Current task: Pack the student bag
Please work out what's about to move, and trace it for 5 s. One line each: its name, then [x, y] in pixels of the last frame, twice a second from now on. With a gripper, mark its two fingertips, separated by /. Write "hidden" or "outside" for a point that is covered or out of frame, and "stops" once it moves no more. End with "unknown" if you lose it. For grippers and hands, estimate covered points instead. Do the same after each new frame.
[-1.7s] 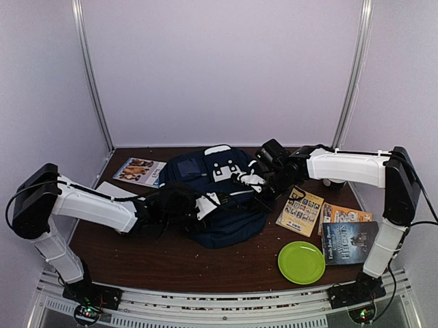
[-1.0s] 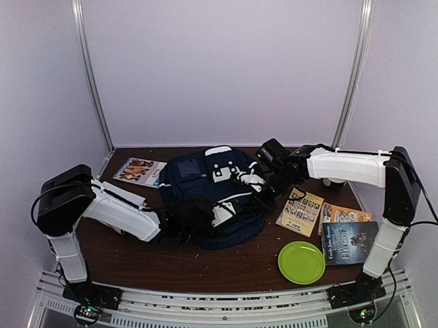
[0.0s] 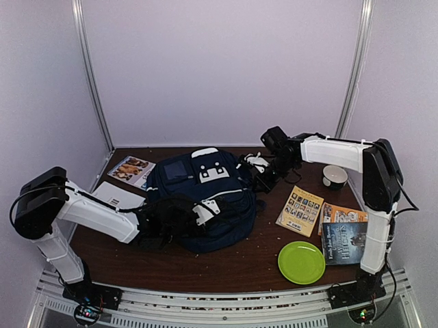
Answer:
navy blue backpack: [203, 199] [203, 199] [203, 199] [203, 199] [206, 198] [218, 194] stops
robot's left gripper: [208, 208]/[208, 209] [210, 209]/[210, 210] [209, 187]/[220, 204] [139, 185]/[161, 189] [145, 218]/[161, 218] [163, 202]/[179, 202] [146, 173]/[164, 172] [167, 177]/[181, 181] [207, 196]/[217, 206] [219, 203]/[229, 213] [220, 205]/[230, 215]
robot's right gripper: [255, 190]/[256, 189] [271, 184]/[275, 180] [279, 172]/[286, 165] [267, 193]/[274, 182] [245, 229]/[249, 216] [245, 234]/[249, 222] [280, 188]/[287, 176] [334, 201]/[343, 190] [367, 219]/[376, 211] [374, 234]/[385, 226] [373, 242]/[383, 234]

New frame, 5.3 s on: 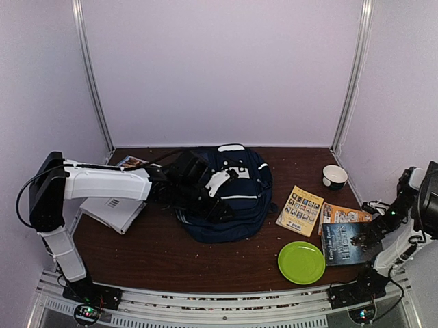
dark blue Wuthering Heights book: [352, 243] [348, 246] [335, 253] [336, 236] [336, 219] [330, 210] [322, 210] [313, 212] [292, 222] [219, 197] [184, 202]
green plate: [301, 262] [296, 264] [279, 268] stops
robot's left gripper: [224, 206]/[234, 217] [245, 208]/[255, 218] [260, 221]/[269, 231] [260, 219]/[270, 230] [269, 190]/[277, 208] [294, 187]/[299, 208] [300, 197]/[303, 217] [296, 216]/[296, 223] [277, 224]/[277, 228] [206, 199]/[209, 201] [141, 199]/[146, 200]
robot's right gripper: [366, 243]/[379, 235] [363, 245]/[371, 241] [362, 244]/[364, 243] [369, 224]/[371, 222] [355, 204]/[357, 198] [339, 196]/[340, 189] [330, 194]/[331, 187] [330, 196]/[330, 189] [327, 185]/[330, 154] [294, 170]/[299, 155] [250, 213]/[251, 202]

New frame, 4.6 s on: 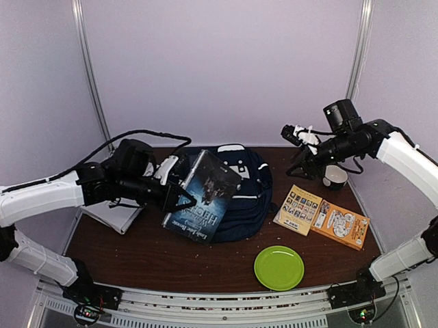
navy blue backpack: [220, 193] [220, 193] [220, 193] [220, 193] [220, 195] [218, 195] [216, 194] [217, 193] [219, 192] [221, 193] [216, 201]
dark blue Wuthering Heights book: [203, 196] [180, 203] [157, 210] [146, 213] [155, 212] [169, 217] [183, 225] [204, 219] [225, 205] [226, 200] [220, 211]
robot's left gripper: [190, 200]/[194, 202] [138, 204]/[142, 205] [129, 213]/[134, 214] [135, 219]/[140, 220] [145, 218]/[148, 219] [160, 238]/[161, 240] [169, 231]/[171, 234] [191, 221]/[194, 221] [213, 207]/[216, 205] [214, 202]/[215, 199] [208, 213]/[210, 210]
robot's right gripper: [287, 174]/[291, 161] [245, 222]/[245, 209] [232, 229]/[232, 217] [231, 222]/[231, 220] [222, 169]/[222, 168] [218, 149]/[218, 148] [217, 149]/[217, 148] [216, 150]/[217, 148] [222, 157]/[222, 156] [221, 160]/[222, 158] [216, 164]/[216, 162]

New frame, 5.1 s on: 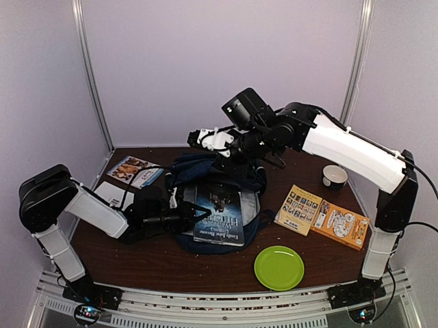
dark blue Wuthering Heights book: [219, 213] [218, 206] [218, 204] [210, 205] [210, 208] [209, 210] [209, 210] [209, 210] [209, 207] [209, 200] hidden
robot's left gripper: [207, 215]/[209, 212] [207, 203]/[210, 201] [205, 203]/[210, 200] [187, 207]/[197, 204] [192, 202]/[200, 200] [188, 205]/[198, 208] [189, 219]/[196, 228] [199, 223]/[203, 234] [196, 223]/[200, 234] [195, 211]/[200, 221] [199, 199]/[203, 209]
robot's right gripper: [215, 166]/[215, 164] [217, 169]/[217, 167] [217, 169]/[218, 167] [217, 169]/[217, 168] [217, 170]/[217, 168] [217, 170]/[217, 169] [217, 172]/[217, 170] [217, 173]/[217, 171] [217, 179]/[217, 177] [216, 183]/[216, 182] [216, 183]/[216, 181]

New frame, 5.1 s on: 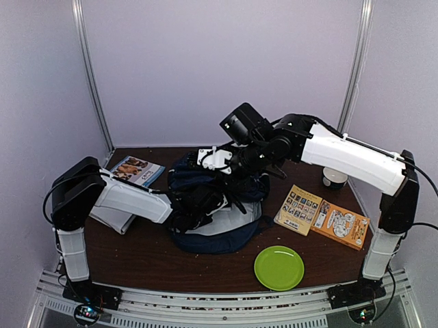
orange book: [340, 224] [340, 224] [340, 224] [340, 224] [340, 224] [340, 224] [338, 227] [332, 236] [331, 238] [331, 238] [327, 241]
robot's left gripper: [198, 199]/[203, 208] [207, 199]/[212, 210] [211, 241]/[215, 253] [218, 233]/[226, 247] [240, 193]/[256, 208] [246, 201]/[261, 216] [252, 198]/[265, 214] [253, 200]/[266, 216] [247, 208]/[259, 223] stops
robot's right gripper: [216, 183]/[216, 181] [216, 181]/[216, 179] [215, 206]/[215, 198] [266, 201]/[267, 187] [342, 205]/[351, 196] [360, 216]/[372, 208] [357, 227]/[363, 221] [358, 243]/[361, 236] [351, 220]/[356, 215] [341, 230]/[345, 227] [340, 230]/[342, 228]

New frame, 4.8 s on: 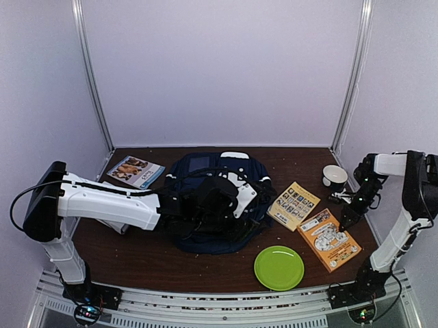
orange book: [329, 240] [324, 244] [319, 248] [320, 245] [322, 242] [323, 240] [320, 243] [319, 244] [319, 243] [317, 242] [314, 242]
robot's left gripper: [244, 210]/[257, 225] [244, 210]/[257, 225] [243, 211]/[256, 226] [248, 213]/[260, 228] [265, 205]/[278, 218] [260, 212]/[272, 225] [266, 208]/[279, 220] [284, 208]/[298, 216] [279, 233]/[293, 237] [286, 237]/[298, 238] [291, 225]/[302, 227]
robot's right gripper: [340, 231]/[342, 229] [337, 234]/[339, 232] [332, 237]/[333, 237] [334, 229]/[334, 229] [338, 214]/[338, 214] [332, 228]/[334, 226] [335, 224]/[336, 223] [349, 237]/[358, 228] [350, 258]/[356, 247] [346, 256]/[352, 247] [344, 253]/[350, 245]

